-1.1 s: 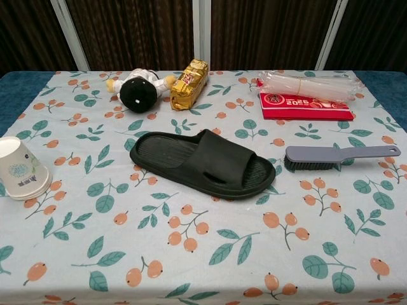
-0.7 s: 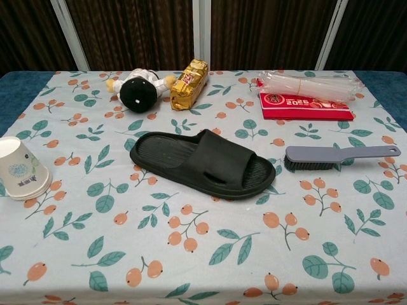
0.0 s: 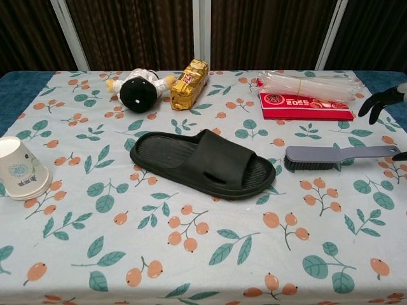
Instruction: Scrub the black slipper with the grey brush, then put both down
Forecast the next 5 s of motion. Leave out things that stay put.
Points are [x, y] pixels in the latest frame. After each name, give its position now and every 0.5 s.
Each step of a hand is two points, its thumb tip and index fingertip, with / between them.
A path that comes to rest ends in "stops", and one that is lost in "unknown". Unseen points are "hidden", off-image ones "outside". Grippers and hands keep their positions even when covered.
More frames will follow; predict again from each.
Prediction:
grey brush: [332, 156] [332, 156] [332, 156] [332, 156] [329, 154] [324, 149] [326, 116] [324, 72] [313, 75] [297, 98] [270, 127]
left robot hand: outside outside outside outside outside outside outside [60, 110]/[101, 54] [129, 158]/[179, 106] [152, 174]/[197, 133] [154, 172]/[194, 137]
right robot hand: [392, 158]/[359, 116] [376, 168]/[360, 147] [368, 171]/[353, 153] [360, 175]/[349, 160] [352, 175]/[345, 157] [342, 161]/[344, 151] [343, 125]/[347, 119] [344, 83]/[350, 76] [333, 84]/[339, 77] [317, 104]/[322, 97] [289, 128]/[292, 121]

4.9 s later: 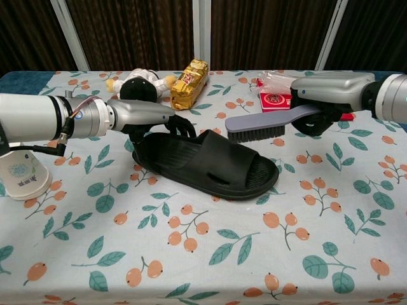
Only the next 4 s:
grey brush: [274, 123] [254, 144] [247, 126] [254, 158] [238, 130] [258, 153] [300, 107] [308, 129] [304, 141]
black slipper: [207, 165] [205, 163] [204, 162] [204, 163] [204, 161] [203, 162] [203, 157] stops
left robot hand: [155, 173]/[195, 137] [154, 171]/[194, 136] [153, 171]/[192, 136] [154, 171]/[192, 136] [155, 172]/[191, 137] [152, 172]/[190, 137] [147, 161]/[193, 117] [120, 118]/[157, 54] outside
right robot hand: [293, 123]/[296, 116] [274, 146]/[274, 138] [268, 128]/[268, 120] [275, 157]/[270, 149] [259, 128]/[258, 119] [279, 152]/[275, 142] [321, 113]/[323, 104] [330, 129]/[328, 122] [360, 144]/[328, 99]

